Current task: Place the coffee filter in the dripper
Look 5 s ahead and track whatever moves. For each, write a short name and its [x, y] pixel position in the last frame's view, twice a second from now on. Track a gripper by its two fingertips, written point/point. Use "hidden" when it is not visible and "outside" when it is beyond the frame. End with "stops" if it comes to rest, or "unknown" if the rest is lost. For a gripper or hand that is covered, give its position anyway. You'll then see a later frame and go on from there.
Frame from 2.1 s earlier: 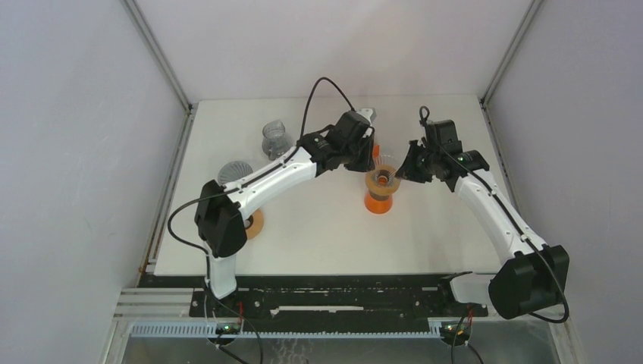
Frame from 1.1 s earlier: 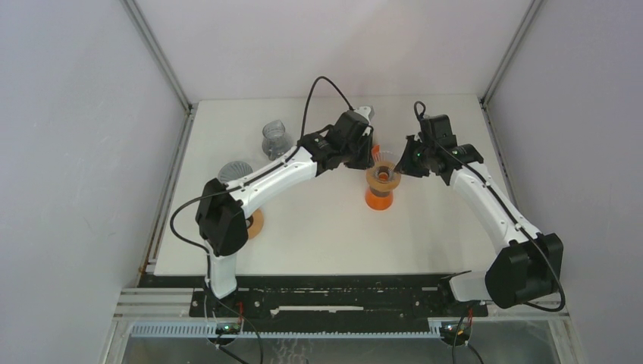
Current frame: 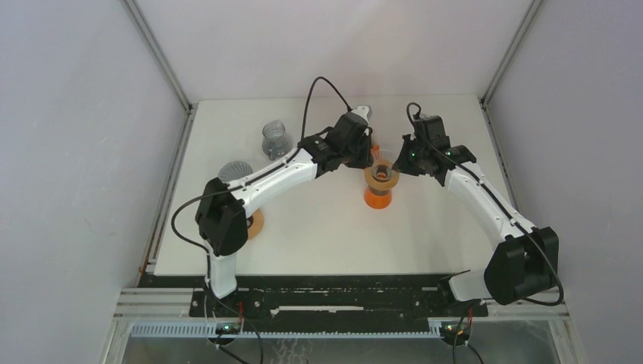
glass dripper with wooden collar: [382, 171] [370, 182] [367, 183] [369, 188] stops
orange carafe: [378, 195] [367, 203] [365, 204] [367, 210] stops
robot's left gripper: [373, 164]/[373, 164] [360, 178]/[366, 179] [351, 182]/[369, 184] [335, 180]/[357, 180] [315, 170]/[342, 169] [252, 156]/[282, 154] [222, 166]/[255, 164] [216, 168]/[248, 164] stops
robot's right gripper: [393, 170]/[393, 170] [380, 176]/[380, 176] [377, 177]/[378, 178] [377, 187]/[387, 188] [374, 168]/[393, 169] [369, 146]/[389, 142] [362, 125]/[373, 121] [360, 124]/[364, 123] [363, 124]/[366, 123] stops

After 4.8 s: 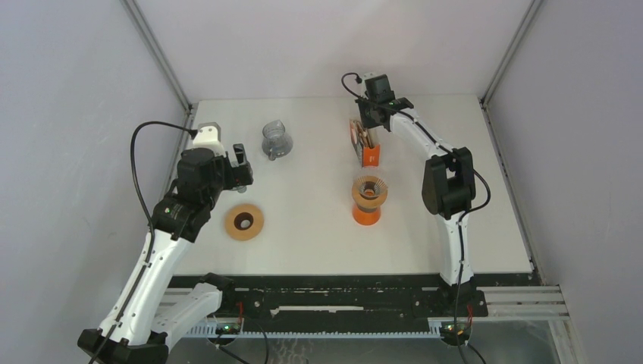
robot's right gripper: [365, 122]/[366, 122] [365, 124]/[367, 123] [364, 128]/[368, 127] [366, 131]/[370, 129] [368, 127]/[368, 127] [366, 126]/[368, 125] [365, 128]/[369, 127] [367, 128]/[367, 128] [367, 123]/[367, 123] [365, 117]/[365, 117] [372, 105]/[372, 105]

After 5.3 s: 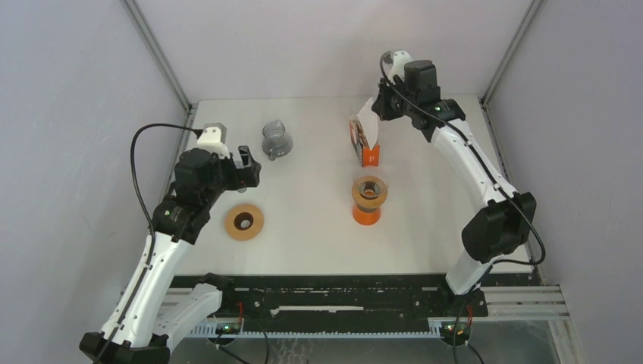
white paper coffee filter: [369, 122] [359, 127] [346, 146] [338, 162] [334, 172] [331, 182] [328, 182] stops
robot's left gripper: [228, 165]/[258, 164] [240, 162]/[268, 164] [264, 154]/[287, 158] [289, 139]/[307, 152] [319, 155]/[327, 171] [326, 168]/[327, 170] [323, 172]/[323, 172] [321, 174]/[321, 174] stops
robot's right gripper: [373, 106]/[373, 106] [371, 106]/[371, 106] [358, 131]/[358, 131] [344, 155]/[344, 155] [339, 164]/[339, 164] [338, 166]/[338, 166] [347, 163]/[349, 157] [351, 170]/[353, 163] [345, 172]/[347, 165] stops

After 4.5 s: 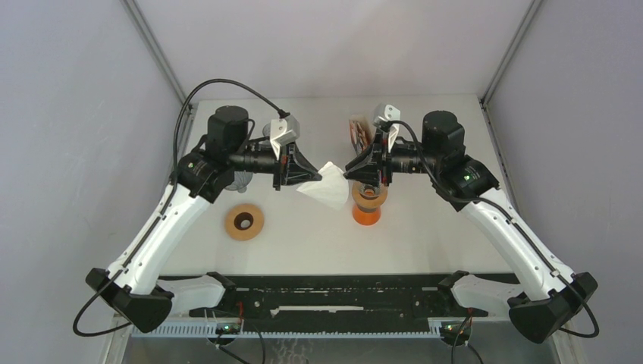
white paper coffee filter: [328, 186] [329, 187] [330, 186] [333, 184] [341, 177] [351, 168] [368, 164] [375, 172] [370, 182] stops
robot's left gripper: [322, 177]/[322, 177] [323, 177]/[323, 177] [325, 178]/[325, 178] [327, 177]/[327, 177] [328, 177]/[328, 178] [317, 150]/[329, 165] [315, 144]/[334, 151] [332, 156]/[350, 159] [338, 163]/[356, 165] [339, 180]/[359, 182] [340, 168]/[361, 171]
robot's right gripper: [343, 174]/[345, 167] [343, 175]/[345, 167] [339, 181]/[340, 174] [336, 185]/[337, 181] [338, 184]/[338, 184] [356, 172]/[356, 172] [371, 167]/[371, 167] [379, 173]/[379, 173] [374, 180]/[374, 180] stops

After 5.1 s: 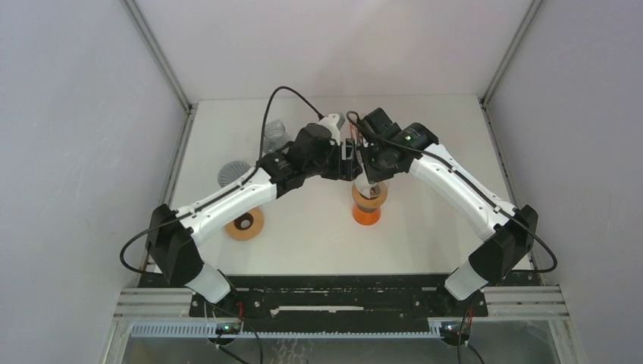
robot's left gripper: [341, 167]/[362, 170] [341, 172]/[360, 176] [343, 172]/[361, 176] [345, 174]/[361, 178] [348, 177]/[362, 181] [349, 179]/[362, 183] [350, 180]/[361, 183] stops
robot's right gripper: [372, 180]/[372, 180] [373, 180]/[376, 179] [375, 179]/[385, 176] [377, 179]/[393, 175] [374, 180]/[394, 176] [368, 181]/[391, 178] [371, 180]/[394, 177] [377, 180]/[401, 176] [379, 179]/[403, 175] [370, 178]/[395, 176] [366, 179]/[392, 177]

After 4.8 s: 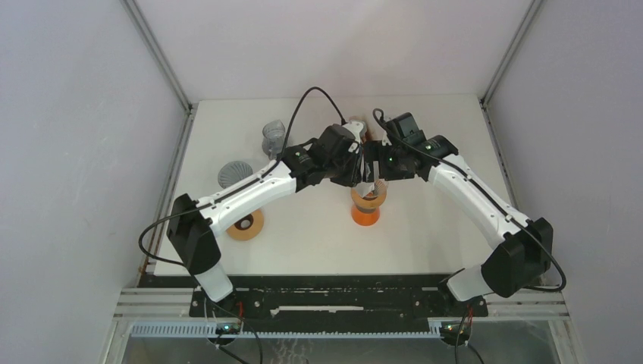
robot's right gripper: [365, 178]/[391, 175] [370, 179]/[396, 177] [371, 183]/[398, 180] [371, 188]/[398, 185] [372, 189]/[398, 186] [371, 190]/[397, 186] [371, 191]/[397, 188] [371, 185]/[396, 182] stops

